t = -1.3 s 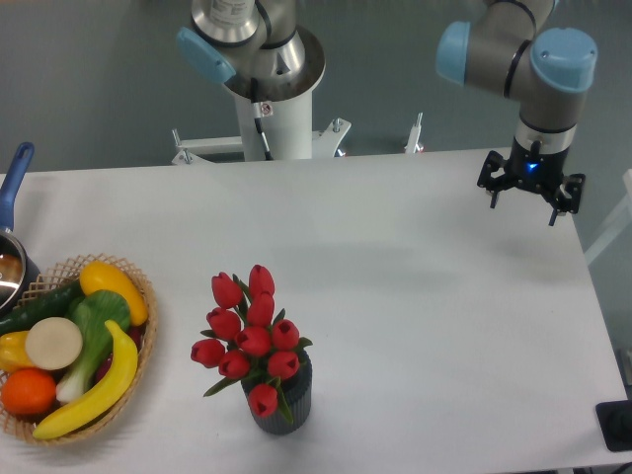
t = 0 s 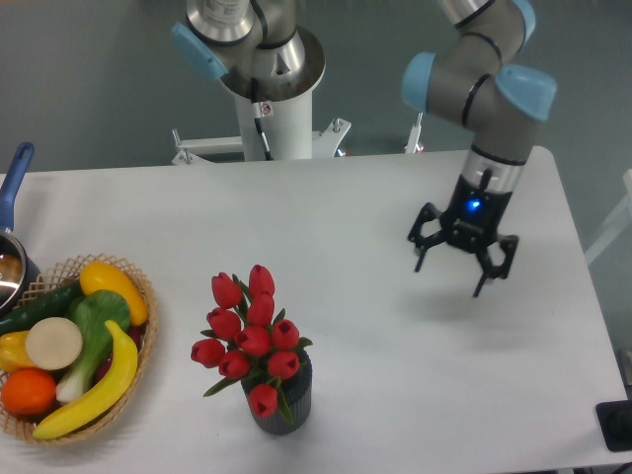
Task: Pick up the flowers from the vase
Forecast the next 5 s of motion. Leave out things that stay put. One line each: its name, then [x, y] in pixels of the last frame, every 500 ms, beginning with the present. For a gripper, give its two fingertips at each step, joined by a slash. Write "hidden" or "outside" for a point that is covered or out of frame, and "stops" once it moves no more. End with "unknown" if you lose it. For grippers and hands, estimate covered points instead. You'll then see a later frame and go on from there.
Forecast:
red tulip bouquet: [254, 344] [254, 344] [254, 344] [254, 344] [254, 345] [255, 348] [255, 350] [254, 346] [254, 345] [262, 341] [272, 336]
gripper: [477, 291]/[423, 269] [414, 322]/[362, 289] [364, 333]/[315, 292] [352, 331]/[303, 288] [329, 339]/[283, 294] [283, 350]/[242, 300] [294, 369]/[252, 319] [300, 378]/[258, 327] [275, 381]/[239, 332] [259, 362]/[259, 362] [271, 356]/[271, 356]

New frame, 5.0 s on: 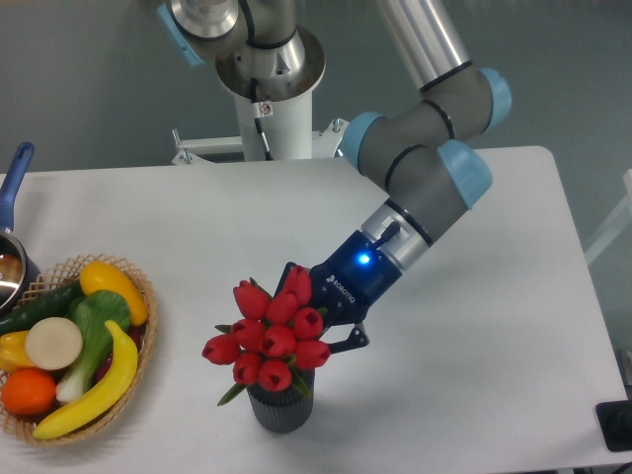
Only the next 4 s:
red tulip bouquet: [272, 336] [292, 328] [321, 313] [331, 303] [347, 294] [367, 285] [448, 289] [508, 291] [520, 281]
gripper: [271, 356]/[271, 356] [285, 355]/[285, 355] [311, 337]/[311, 337] [313, 328]/[313, 328] [312, 327]/[312, 327] [327, 317]/[327, 317] [464, 322]/[464, 322] [510, 294]/[510, 294] [533, 267]/[533, 267]

